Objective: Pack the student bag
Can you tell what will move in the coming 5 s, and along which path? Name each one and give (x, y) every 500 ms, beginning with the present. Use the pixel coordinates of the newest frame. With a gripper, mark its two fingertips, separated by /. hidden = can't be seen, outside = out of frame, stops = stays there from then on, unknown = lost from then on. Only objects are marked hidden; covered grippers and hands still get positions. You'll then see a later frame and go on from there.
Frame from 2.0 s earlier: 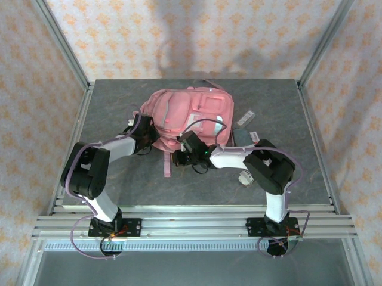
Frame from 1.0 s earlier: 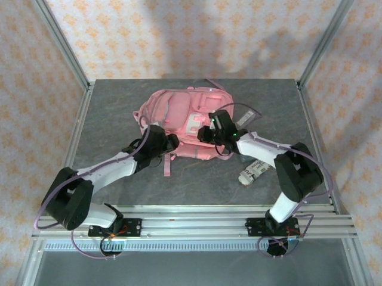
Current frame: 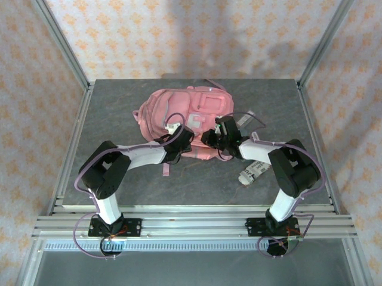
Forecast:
robot's left gripper: (179, 143)/(184, 142) (177, 143)/(180, 142) (175, 143)/(180, 142) (179, 140)/(179, 140) (175, 137)/(175, 137) (176, 142)/(176, 142) (174, 143)/(179, 143) (175, 142)/(178, 143) (177, 141)/(177, 141) (183, 144)/(183, 144) (185, 145)/(185, 145)
robot's right gripper: (202, 138)/(204, 139) (202, 138)/(204, 139) (202, 138)/(204, 139) (203, 138)/(205, 138) (205, 136)/(206, 137) (206, 133)/(208, 133) (207, 134)/(209, 134) (208, 134)/(209, 135) (208, 135)/(210, 136) (194, 142)/(201, 146) (192, 137)/(196, 142)

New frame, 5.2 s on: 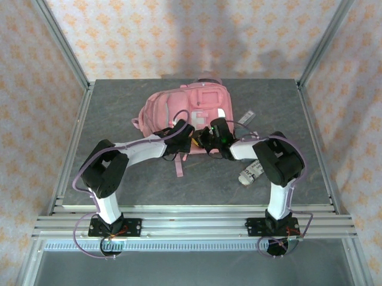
pink backpack: (187, 119) (187, 118) (188, 117) (188, 117) (189, 117) (189, 117) (189, 117) (190, 117) (185, 116) (175, 117) (175, 117)
robot's left gripper: (183, 144)/(183, 144) (180, 143)/(185, 143) (182, 141)/(182, 141) (157, 141)/(157, 141) (166, 139)/(178, 140) (174, 138)/(183, 140) (181, 139)/(181, 139) (170, 138)/(170, 138) (163, 140)/(163, 140) (176, 146)/(176, 146) (178, 147)/(178, 147)
robot's right gripper: (192, 137)/(193, 138) (192, 135)/(193, 136) (192, 135)/(192, 135) (193, 135)/(193, 135) (193, 136)/(193, 136) (193, 136)/(193, 136) (194, 135)/(194, 135) (195, 135)/(195, 135) (195, 133)/(195, 133) (198, 129)/(203, 133) (182, 140)/(187, 144)

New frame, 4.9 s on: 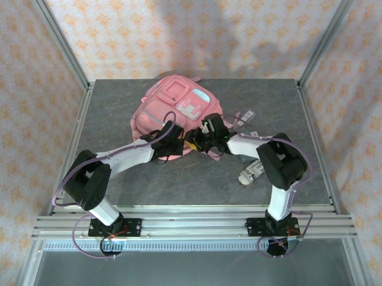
pink backpack: (175, 117) (175, 117) (175, 116) (174, 116) (174, 117) (174, 117) (173, 117) (170, 117) stops
robot's left gripper: (177, 146)/(177, 146) (175, 145)/(175, 145) (156, 144)/(156, 144) (174, 143)/(174, 143) (182, 139)/(182, 139) (181, 144)/(181, 144) (181, 145)/(182, 145) (169, 146)/(169, 146) (158, 147)/(158, 147) (162, 142)/(162, 142) (162, 141)/(162, 141)
robot's right gripper: (184, 139)/(189, 143) (181, 140)/(181, 140) (186, 138)/(186, 138) (197, 127)/(198, 128) (197, 124)/(201, 129) (191, 134)/(195, 138) (191, 134)/(195, 138) (193, 137)/(195, 138) (193, 138)/(196, 140) (186, 134)/(189, 136) (182, 129)/(186, 132)

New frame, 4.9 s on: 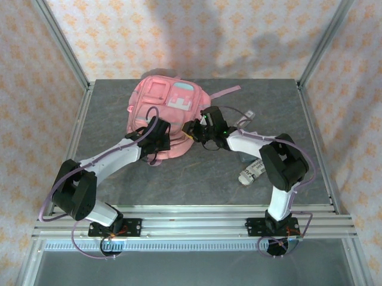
pink backpack: (168, 117) (168, 117) (168, 117) (168, 118) (167, 118) (163, 121) (162, 122) (169, 118) stops
robot's left gripper: (162, 142)/(162, 142) (162, 141)/(162, 141) (163, 144)/(163, 144) (147, 145)/(147, 145) (164, 145)/(164, 145) (173, 149)/(173, 149) (146, 150)/(146, 150) (165, 149)/(165, 149) (174, 151)/(174, 151) (155, 148)/(155, 148) (141, 138)/(143, 137)
robot's right gripper: (182, 129)/(186, 132) (180, 132)/(184, 136) (180, 133)/(180, 133) (184, 134)/(184, 134) (192, 116)/(194, 118) (186, 129)/(186, 129) (190, 126)/(190, 126) (199, 107)/(199, 107) (189, 128)/(191, 132) (188, 131)/(188, 131) (186, 130)/(186, 130)

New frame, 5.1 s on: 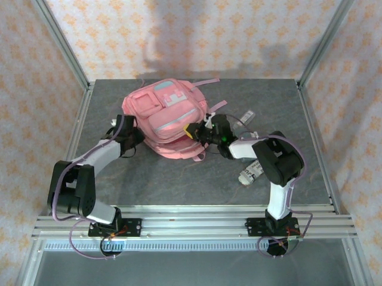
dark blue-grey wallet: (246, 145) (246, 145) (246, 145) (246, 145) (246, 145) (246, 145) (245, 144) (242, 144) (237, 143) (210, 134) (183, 126)
robot's left gripper: (135, 138)/(139, 135) (134, 138)/(147, 133) (159, 139)/(175, 141) (164, 129)/(172, 132) (163, 112)/(163, 112) (159, 106)/(159, 106) (160, 107)/(160, 107) (161, 108)/(161, 108) (160, 107)/(160, 107) stops
robot's right gripper: (185, 128)/(185, 129) (185, 121)/(187, 125) (184, 118)/(186, 122) (184, 116)/(186, 120) (194, 116)/(198, 121) (233, 124)/(251, 134) (240, 143)/(259, 151) (227, 150)/(246, 156) (233, 153)/(240, 155) (209, 136)/(219, 136) (179, 142)/(189, 139)

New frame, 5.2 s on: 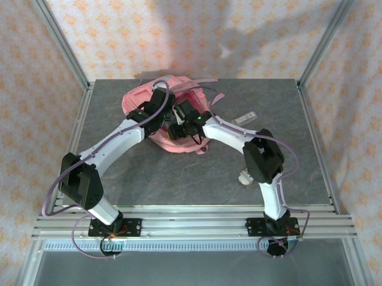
dark blue-grey wallet: (173, 122) (173, 125) (173, 124) (173, 120) (174, 114) hidden hidden hidden hidden hidden hidden
white printed pouch: (254, 171) (254, 171) (254, 171) (254, 171) (254, 171) (254, 171) (254, 171) (254, 171) (254, 171) (253, 170) (244, 156)
robot's right gripper: (172, 134)/(183, 130) (183, 132)/(197, 129) (187, 142)/(190, 141) (185, 126)/(190, 127) (188, 121)/(190, 122) (164, 115)/(167, 116) (190, 117)/(202, 120) (234, 134)/(254, 144) (245, 163)/(261, 176) (245, 172)/(254, 179) (235, 159)/(241, 162)

